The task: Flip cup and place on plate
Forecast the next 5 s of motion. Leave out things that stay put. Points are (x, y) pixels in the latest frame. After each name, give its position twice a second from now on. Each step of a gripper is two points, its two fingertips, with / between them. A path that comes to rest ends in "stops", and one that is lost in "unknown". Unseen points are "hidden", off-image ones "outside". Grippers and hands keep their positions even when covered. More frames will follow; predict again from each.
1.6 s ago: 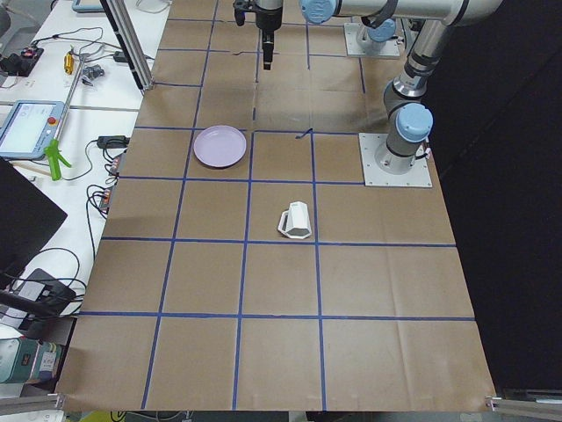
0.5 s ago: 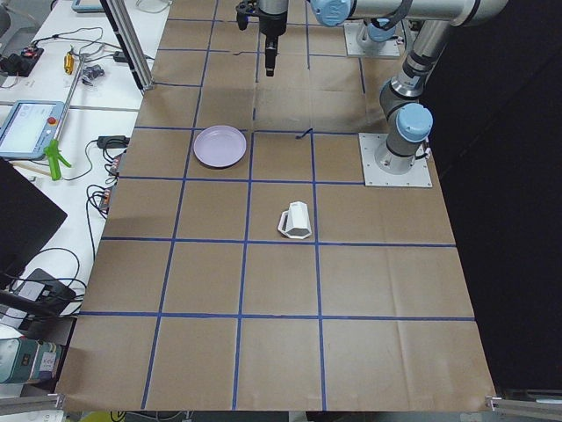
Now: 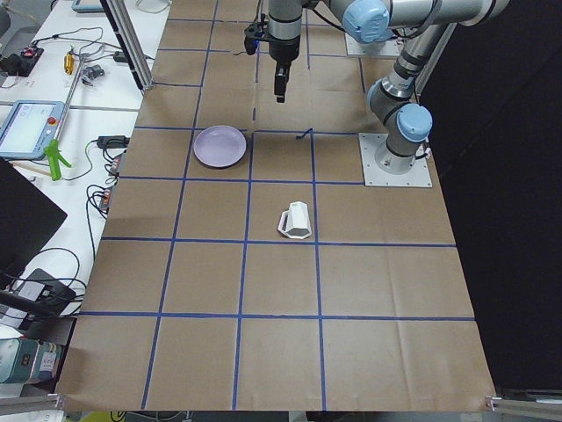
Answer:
white faceted cup: (296, 221) (296, 221) (296, 221) (296, 221) (296, 221) (296, 221) (296, 221) (296, 221) (295, 221) (288, 211) (271, 187)
robot's left gripper: (281, 102)/(285, 82) (299, 142)/(305, 117) (315, 177)/(323, 150) (320, 214)/(326, 185) (306, 237)/(310, 208) (297, 241)/(300, 214) (296, 243)/(300, 218) (294, 232)/(298, 209) (295, 222)/(297, 211) (293, 207)/(293, 205) (279, 180)/(280, 177)

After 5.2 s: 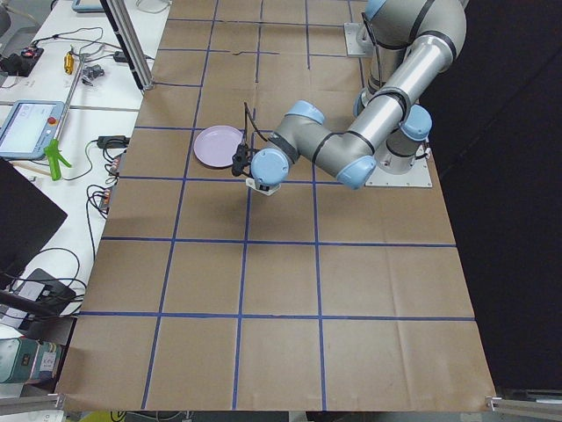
white faceted cup: (264, 178) (247, 159) (229, 140) (220, 134) (220, 139) stops
robot's left gripper: (270, 170)/(271, 167) (249, 148)/(250, 146) (232, 129)/(233, 127) (225, 124)/(226, 123) (225, 131)/(226, 130) (226, 132)/(228, 130) (223, 131)/(232, 120) (234, 110)/(241, 94) (254, 79)/(258, 62) (262, 70)/(265, 53) (264, 68)/(266, 51)

